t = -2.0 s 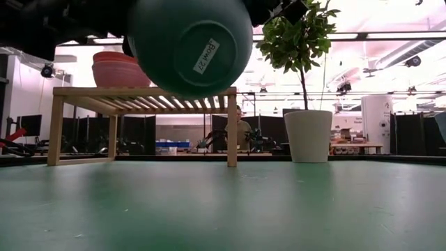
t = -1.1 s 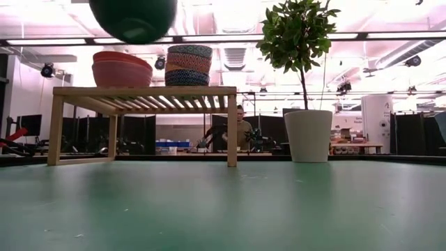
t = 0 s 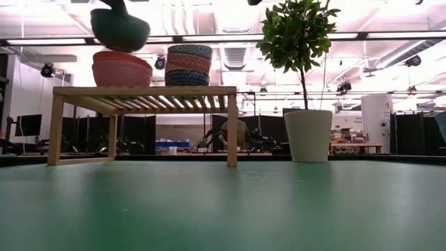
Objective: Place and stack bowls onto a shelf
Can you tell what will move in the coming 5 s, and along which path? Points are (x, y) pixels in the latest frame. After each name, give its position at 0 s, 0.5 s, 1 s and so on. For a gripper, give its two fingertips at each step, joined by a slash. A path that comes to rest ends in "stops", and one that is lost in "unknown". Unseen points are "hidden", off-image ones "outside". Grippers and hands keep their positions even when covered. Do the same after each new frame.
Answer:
green bowl: (120, 30) (122, 42) (123, 53) (123, 54) (122, 57) (121, 61) stops
blue bowl: (445, 129) (445, 129) (445, 129) (445, 129) (445, 129) (445, 129) (445, 129) (445, 129) (445, 130) (370, 84) (256, 15)
robot's left gripper: (128, 15)/(128, 15) (135, 26)/(135, 26) (138, 35)/(140, 34) (131, 15)/(131, 14) (138, 46)/(138, 46) (134, 12)/(134, 12) outside outside outside outside outside
robot's right gripper: outside outside outside outside outside outside (285, 9)/(290, 33) (432, 86)/(443, 90) outside outside outside

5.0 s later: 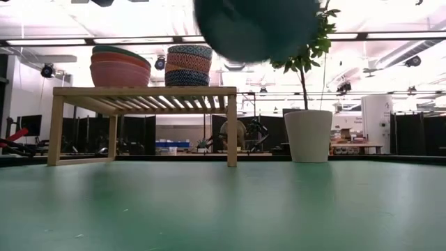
blue bowl: (256, 15) (219, 3) (201, 14) (189, 12) (189, 6) (192, 5) (178, 5) (159, 3) (142, 5) (133, 28) (125, 47)
robot's left gripper: outside outside outside outside outside outside outside outside outside (126, 21)/(126, 21) (132, 37)/(132, 37)
robot's right gripper: outside outside (198, 13)/(198, 13) outside outside outside outside outside outside outside outside

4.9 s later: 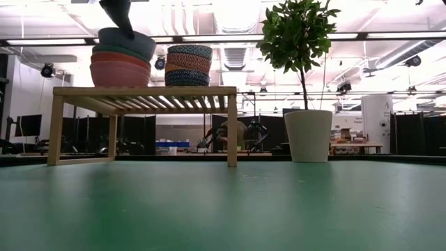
blue bowl: (126, 46) (123, 52) (123, 55) (123, 59) stops
robot's left gripper: (131, 36)/(131, 36) (129, 31)/(130, 29) (140, 16)/(141, 15) (139, 39)/(139, 39) (128, 11)/(128, 11) outside outside (98, 23)/(98, 23) (90, 28)/(90, 28) (90, 31)/(90, 31) (94, 34)/(94, 34)
robot's right gripper: outside outside outside outside outside/(264, 6) (283, 15)/(273, 24) (286, 30)/(276, 38) (287, 39)/(278, 46) (291, 53)/(284, 58) (315, 49)/(308, 54) (337, 60)/(331, 64)

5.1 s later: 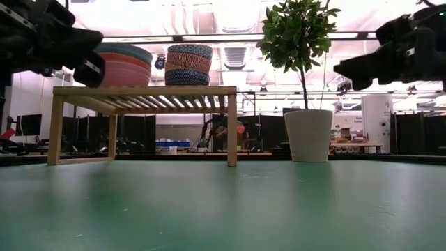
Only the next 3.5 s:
robot's left gripper: (98, 36)/(98, 36) (108, 42)/(108, 42) (110, 47)/(110, 47) (111, 52)/(111, 52) stops
robot's right gripper: (341, 62)/(335, 65) (352, 66)/(345, 70) (353, 66)/(346, 70) (342, 77)/(340, 80) (348, 74)/(344, 75) (346, 77)/(342, 77) stops

